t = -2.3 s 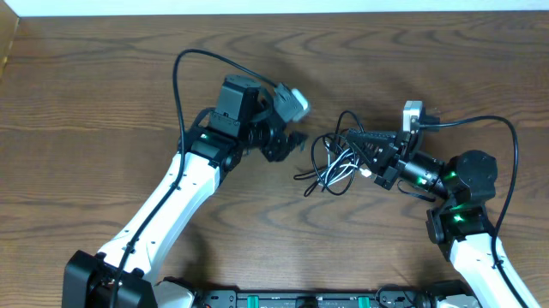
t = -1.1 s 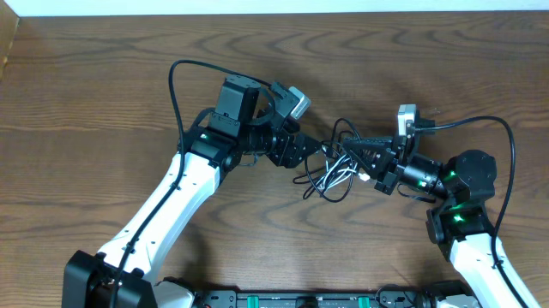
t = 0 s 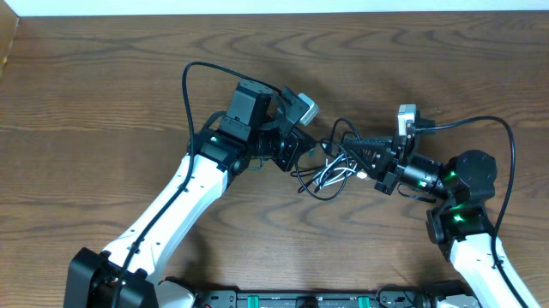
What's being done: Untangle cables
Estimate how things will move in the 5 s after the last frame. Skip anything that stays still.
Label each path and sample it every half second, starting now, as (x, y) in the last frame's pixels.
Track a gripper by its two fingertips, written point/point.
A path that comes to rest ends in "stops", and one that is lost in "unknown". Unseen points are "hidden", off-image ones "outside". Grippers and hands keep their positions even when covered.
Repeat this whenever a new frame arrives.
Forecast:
black cable: (326, 164) (323, 154) (303, 184) (309, 208) (310, 210) (310, 210) (294, 200) (277, 191) (315, 139) (332, 133) (331, 141)
white cable: (335, 170) (327, 158) (319, 177) (316, 212) (316, 215) (316, 215) (303, 206) (290, 196) (320, 137) (336, 125) (333, 134)
robot's left gripper: (316, 142)/(317, 143) (296, 145)/(297, 145) (293, 141)/(294, 142) (290, 138)/(291, 139) (261, 122)/(293, 141) (243, 117)/(277, 133) (234, 114)/(268, 130) (225, 115)/(260, 129) (236, 122)/(270, 136) (265, 129)/(293, 146) (293, 132)/(310, 157)
robot's right gripper: (344, 143)/(344, 143) (346, 138)/(346, 138) (342, 151)/(344, 143) (337, 164)/(341, 147) (322, 203)/(333, 199) (311, 223)/(337, 216) (302, 223)/(327, 215) (293, 197)/(293, 197) (329, 120)/(329, 120) (341, 106)/(341, 106) (342, 110)/(343, 110)

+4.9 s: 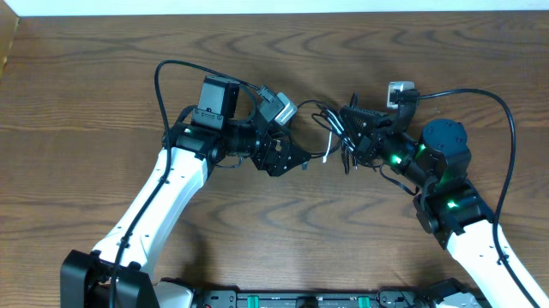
black cable: (333, 137) (319, 166) (319, 166) (319, 166) (319, 166) (321, 165) (323, 164) (315, 155) (315, 137) (321, 122) (321, 123)
white cable: (335, 128) (315, 169) (315, 169) (315, 169) (314, 169) (313, 169) (312, 168) (305, 162) (310, 146) (319, 132) (320, 133)
robot's left gripper: (292, 132)/(310, 157) (292, 131)/(310, 157) (287, 129)/(306, 154) (286, 129)/(306, 154) (285, 128)/(305, 154) (285, 128)/(305, 153) (285, 128)/(305, 153) (284, 128)/(305, 153) (284, 128)/(305, 154) (284, 128)/(305, 154) (284, 117)/(305, 144)
robot's right gripper: (342, 110)/(342, 110) (342, 139)/(374, 143) (347, 169)/(380, 176) (325, 179)/(357, 181) (316, 188)/(349, 189) (303, 200)/(338, 187) (307, 199)/(329, 192) (316, 192)/(316, 192) (330, 123)/(330, 123) (333, 110)/(333, 110) (338, 115)/(338, 115)

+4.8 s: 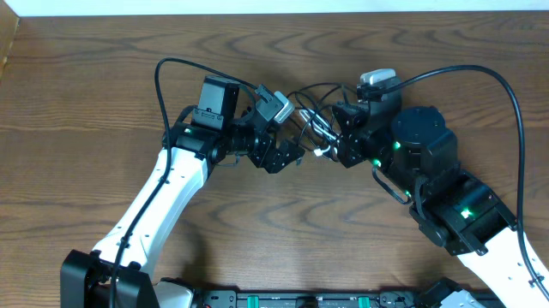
black cable: (321, 118) (321, 131) (319, 132) (295, 129) (269, 125) (264, 125) (264, 125) (264, 125) (264, 125) (313, 114) (348, 124)
white cable: (319, 129) (323, 139) (320, 140) (292, 127) (263, 115) (263, 115) (263, 115) (263, 115) (263, 115) (319, 106) (351, 120)
robot's left gripper: (283, 127)/(304, 153) (278, 106)/(304, 130) (290, 118)/(315, 133) (299, 111)/(300, 111) (254, 48)/(256, 48) (224, 95)/(248, 97) (162, 116)/(197, 108) (159, 121)/(195, 112) (160, 127)/(196, 119) stops
robot's right gripper: (336, 107)/(336, 107) (337, 116)/(337, 116) (329, 118)/(329, 118) (337, 129)/(348, 125) (330, 137)/(378, 122) (318, 136)/(363, 132) (278, 132)/(314, 143) (263, 129)/(292, 142) (280, 129)/(280, 129) (318, 84)/(318, 84) (363, 55)/(363, 55)

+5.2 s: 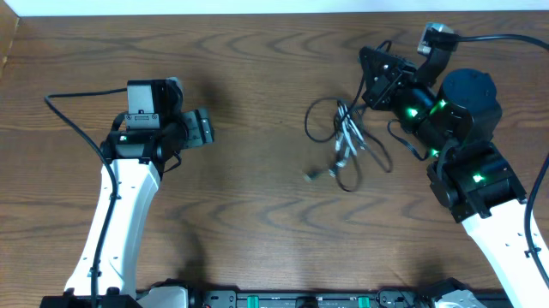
black cable: (350, 135) (352, 122) (356, 111) (362, 111) (366, 111) (364, 110) (369, 118) (373, 125) (361, 128) (344, 130) (328, 131)
white cable: (347, 133) (352, 119) (356, 108) (358, 108) (361, 107) (358, 106) (366, 112) (364, 119) (348, 121) (330, 121) (312, 121)
robot's left gripper: (176, 128)/(211, 122) (257, 133)/(279, 151) (303, 154)/(322, 180) (313, 112)/(342, 136) (328, 110)/(363, 129) (339, 108)/(374, 124) (359, 115)/(365, 118) (355, 123)/(357, 123) (291, 118)/(293, 118) (271, 112)/(275, 113) (275, 106)/(306, 123)
robot's right gripper: (363, 52)/(363, 52) (371, 48)/(371, 48) (375, 48)/(375, 48) (381, 41)/(381, 41) (374, 41)/(374, 41) (370, 43)/(370, 43) (365, 48)/(365, 48) (375, 51)/(375, 51) (442, 69)/(442, 69) (425, 65)/(452, 98) (397, 73)/(429, 96)

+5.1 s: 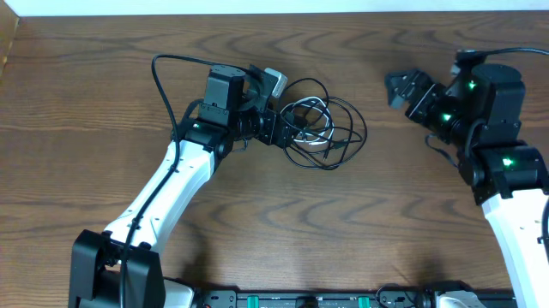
black cable: (324, 132) (324, 132) (325, 131) (325, 132) (316, 135) (313, 135) (310, 136) (308, 137) (306, 137) (311, 143) (314, 146)
white cable: (309, 121) (309, 121) (309, 121) (311, 122) (307, 124) (306, 125) (306, 126) (306, 126) (305, 127) (302, 133) (301, 135)
robot's left gripper: (276, 105)/(306, 123) (277, 101)/(308, 119) (272, 105)/(304, 122) (270, 105)/(303, 121) (238, 114)/(275, 127) (215, 115)/(255, 125) (217, 116)/(256, 126) (196, 116)/(236, 121) (194, 117)/(235, 121) (215, 115)/(253, 121) (231, 115)/(267, 122)
robot's right gripper: (387, 77)/(420, 97) (304, 149)/(333, 125) (309, 117)/(309, 117) (365, 119)/(410, 125) (334, 69)/(377, 75) (308, 90)/(347, 91) (276, 108)/(309, 108) (269, 125)/(296, 126) (287, 131)/(287, 131) (327, 83)/(327, 83) (355, 91)/(355, 91)

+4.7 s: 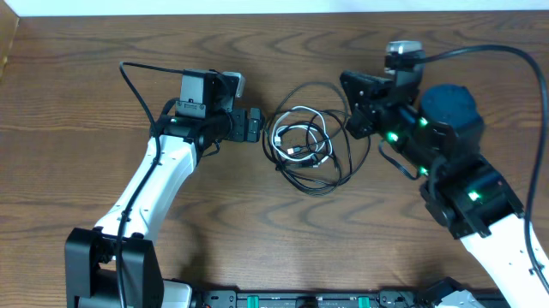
black cable: (315, 146) (314, 146) (312, 146) (312, 146) (312, 145) (311, 141) (309, 135) (308, 134) (307, 134) (303, 138) (308, 129)
white cable: (301, 137) (301, 135) (301, 135) (301, 135) (301, 134) (301, 131) (301, 126) (301, 125) (301, 125) (300, 127) (306, 126)
robot's right gripper: (344, 77)/(344, 77) (337, 101)/(351, 100) (292, 131)/(319, 129) (293, 145)/(310, 143) (307, 142)/(307, 142) (328, 84)/(328, 84) (341, 93)/(350, 92) (298, 121)/(335, 112) (292, 138)/(320, 127) (305, 130)/(305, 130) (323, 81)/(323, 81)

